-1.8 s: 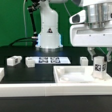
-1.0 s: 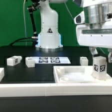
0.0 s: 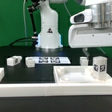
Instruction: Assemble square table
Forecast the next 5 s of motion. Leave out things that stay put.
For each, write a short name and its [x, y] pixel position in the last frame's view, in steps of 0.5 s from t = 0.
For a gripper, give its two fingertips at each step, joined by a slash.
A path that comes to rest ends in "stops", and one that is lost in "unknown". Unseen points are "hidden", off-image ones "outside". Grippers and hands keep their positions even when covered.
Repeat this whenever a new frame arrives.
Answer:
gripper: [92, 61]/outside [91, 62]/[111, 60] [92, 63]/[110, 59] [97, 62]/[105, 60] [96, 61]/[106, 61] [97, 61]/[105, 62] [98, 61]/[106, 62] [92, 61]/[111, 62] [91, 62]/outside [91, 63]/[111, 61] [91, 63]/[108, 60]

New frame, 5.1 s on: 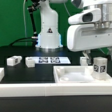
gripper: [93, 63]/[107, 61] [96, 63]/[104, 61] [94, 62]/[104, 62] [96, 62]/[104, 62] [97, 62]/[104, 62] [94, 61]/[109, 62] [90, 62]/[111, 61] [90, 62]/[111, 61] [91, 63]/[108, 61] [94, 63]/[103, 61] [94, 62]/[103, 61]

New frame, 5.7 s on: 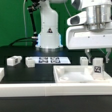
gripper: [95, 62]/[104, 62] [96, 62]/[104, 62] [92, 62]/[107, 63] [92, 62]/outside [90, 63]/[111, 61] [91, 63]/[109, 61] [94, 63]/[105, 61] [95, 63]/[103, 62] [95, 62]/[105, 62] [96, 62]/[104, 62] [96, 62]/[104, 63]

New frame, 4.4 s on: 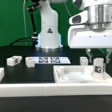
white tagged table leg: [99, 69] [99, 69] [100, 69] [100, 69] [100, 69] [100, 69] [99, 69] [100, 69] [96, 69] [94, 69] [93, 69]
white square tabletop: [79, 76] [79, 76] [79, 76] [79, 76] [79, 76] [79, 76] [79, 76] [79, 76] [77, 75] [76, 75] [75, 75]
gripper: [96, 62]/[105, 62] [96, 62]/[103, 63] [91, 62]/[109, 63] [90, 63]/[111, 63] [92, 63]/outside [92, 64]/[108, 62] [96, 63]/[104, 63] [95, 63]/[105, 63] [93, 63]/[103, 63] [89, 63]/[99, 64] [89, 56]/[110, 56]

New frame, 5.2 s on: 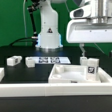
gripper: [88, 57]/[109, 57] [88, 57]/[109, 57] [85, 57]/[105, 57] [84, 58]/[103, 58] [82, 57]/[99, 57] [81, 58]/[97, 57] [80, 57]/[95, 57] [79, 58]/[94, 58] [76, 57]/[90, 58] [75, 58]/[90, 58] [75, 59]/[89, 58]

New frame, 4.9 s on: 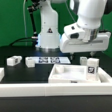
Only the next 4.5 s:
white tagged table leg: [84, 61] [84, 61] [84, 61] [84, 61] [84, 61] [84, 61] [84, 61] [84, 61] [83, 61] [80, 58]
gripper: [75, 59]/[89, 58] [77, 59]/[91, 58] [78, 58]/[92, 58] [79, 58]/[93, 59] [76, 60]/[91, 61] [77, 63]/[91, 63] [76, 63]/[90, 64] [78, 64]/[88, 64] [80, 64]/[86, 64] [75, 56]/[81, 56]

